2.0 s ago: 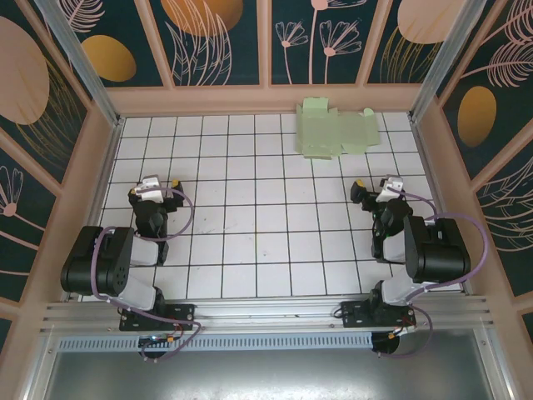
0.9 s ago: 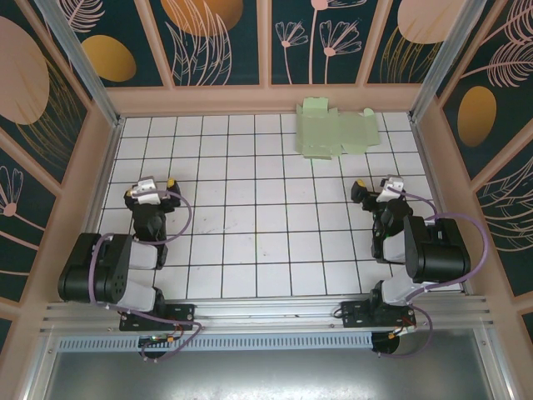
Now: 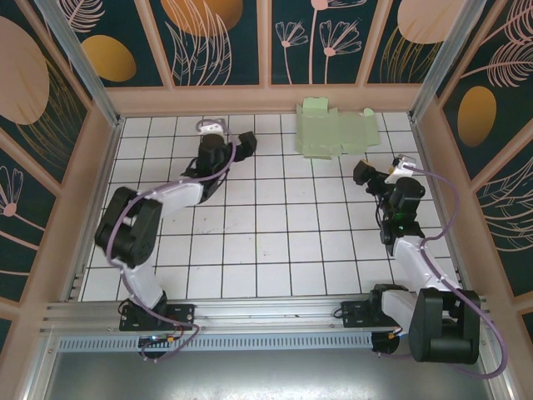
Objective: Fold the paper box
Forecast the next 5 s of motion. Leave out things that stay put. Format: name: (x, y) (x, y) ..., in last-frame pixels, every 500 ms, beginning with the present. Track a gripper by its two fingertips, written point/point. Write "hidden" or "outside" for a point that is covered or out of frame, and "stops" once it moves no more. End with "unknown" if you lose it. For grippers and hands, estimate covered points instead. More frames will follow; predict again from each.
light green paper box: (334, 131) (334, 131) (334, 131) (335, 131) (332, 137) (316, 148) (288, 171) (273, 182) (270, 187) (268, 191) (263, 199)
robot's left gripper: (225, 142)/(249, 135) (276, 139)/(293, 134) (292, 144)/(303, 139) (299, 144)/(301, 143) (297, 148)/(297, 148) (282, 153)/(282, 153) (249, 183)/(249, 183) (219, 201)/(237, 188) (241, 167)/(263, 158) (237, 185)/(259, 176) (228, 186)/(250, 177)
robot's right gripper: (363, 161)/(389, 169) (359, 165)/(383, 173) (358, 171)/(382, 179) (359, 171)/(384, 178) (359, 171)/(384, 178) (359, 172)/(384, 180) (346, 172)/(369, 178) (334, 166)/(357, 171) (334, 163)/(356, 171) (330, 166)/(351, 175) (319, 168)/(339, 177)

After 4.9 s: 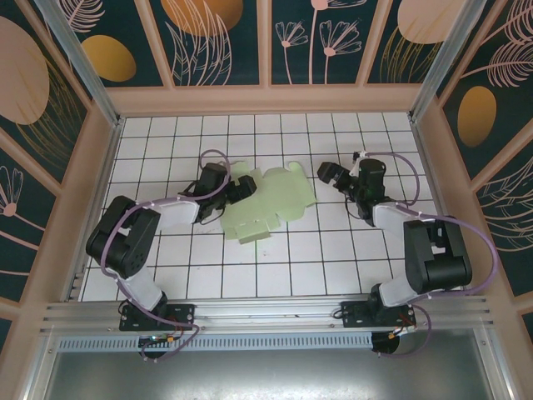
light green paper box: (263, 199) (263, 199) (263, 200) (277, 186) (293, 173) (293, 175) (294, 177) (293, 179) (292, 180) (293, 180) (297, 178)
robot's left gripper: (230, 195)/(251, 185) (219, 189)/(241, 179) (211, 191)/(233, 180) (211, 190)/(234, 179) (215, 186)/(238, 175) (218, 184)/(240, 174) (219, 184)/(241, 174) (219, 185)/(242, 175) (220, 184)/(243, 174) (242, 195)/(254, 184) (257, 189)/(259, 186)
robot's right gripper: (322, 167)/(341, 177) (311, 165)/(327, 170) (300, 170)/(305, 171) (318, 168)/(318, 168) (343, 169)/(352, 178) (330, 147)/(350, 149) (335, 171)/(340, 169) (340, 176)/(340, 176) (335, 191)/(337, 191) (334, 173)/(349, 175) (335, 174)/(351, 176)

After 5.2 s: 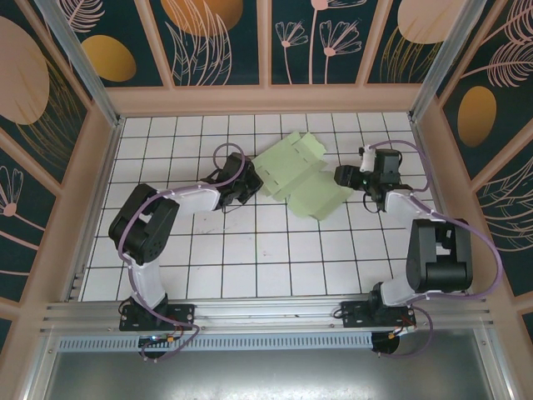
light green paper box: (299, 176) (290, 189) (281, 202) (280, 201) (283, 199) (284, 198) (284, 196) stops
robot's left gripper: (258, 183)/(258, 183) (250, 168)/(250, 168) (253, 170)/(253, 170) (254, 168)/(254, 168) (256, 167)/(256, 167) (255, 163)/(259, 166) (242, 158)/(262, 165) (255, 172)/(266, 174) (258, 175)/(269, 177) (268, 182)/(279, 186) (272, 186)/(279, 189)
robot's right gripper: (338, 172)/(354, 174) (328, 165)/(346, 163) (310, 153)/(322, 136) (291, 165)/(297, 153) (296, 171)/(297, 169) (298, 170)/(298, 170) (307, 173)/(307, 173) (309, 172)/(309, 172) (310, 174)/(310, 174) (312, 173)/(312, 173) (315, 174)/(315, 174)

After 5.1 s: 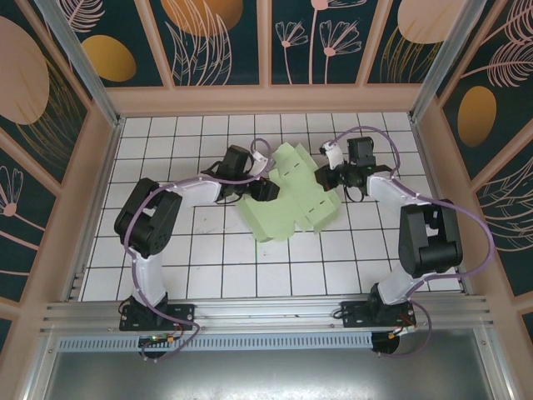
light green paper box: (288, 194) (287, 195) (286, 195) (285, 196) (283, 198) (282, 199) (281, 199) (278, 199) stops
robot's left gripper: (272, 188)/(280, 192) (265, 192)/(275, 197) (253, 171)/(260, 171) (269, 180)/(270, 181) (271, 189)/(273, 190) (270, 190)/(272, 191) (264, 154)/(281, 155) (284, 133)/(300, 136) (289, 146)/(301, 149) (288, 153)/(299, 156) (275, 150)/(293, 152)
robot's right gripper: (315, 174)/(315, 174) (314, 178)/(314, 178) (314, 175)/(314, 175) (313, 176)/(313, 176) (311, 178)/(311, 178) (310, 183)/(310, 183) (311, 180)/(311, 180) (307, 177)/(307, 177) stops

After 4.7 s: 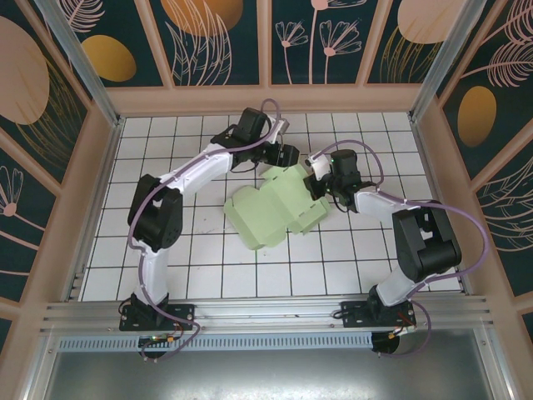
robot's left gripper: (282, 154)/(297, 157) (272, 156)/(292, 158) (280, 150)/(299, 150) (289, 149)/(303, 149) (286, 165)/(297, 165) (288, 165)/(299, 163) (292, 161)/(301, 157) (278, 155)/(292, 150) (242, 151)/(263, 149) (240, 155)/(261, 154) (240, 156)/(261, 155)
robot's right gripper: (306, 179)/(306, 179) (306, 175)/(306, 175) (304, 177)/(304, 177) (303, 179)/(303, 179) (303, 179)/(303, 179) (302, 179)/(302, 179) (300, 177)/(300, 177) (303, 174)/(303, 174) (309, 182)/(310, 182) (314, 187)/(326, 186) (313, 189)/(322, 190)

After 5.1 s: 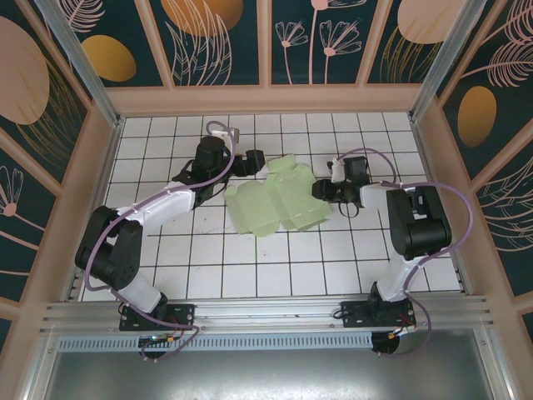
robot's left gripper: (240, 156)/(261, 155) (239, 156)/(261, 155) (239, 155)/(260, 155) (238, 156)/(259, 155) (237, 158)/(259, 157) (221, 164)/(244, 159) (206, 165)/(226, 155) (203, 165)/(223, 154) (207, 169)/(226, 159) (219, 165)/(235, 156) (233, 171)/(245, 165)
robot's right gripper: (313, 190)/(319, 191) (312, 191)/(316, 192) (312, 192)/(312, 192) (308, 195)/(310, 194) (307, 197)/(307, 197) (305, 190)/(305, 190) (301, 178)/(301, 178) (300, 174)/(300, 174) (294, 179)/(294, 179) stops

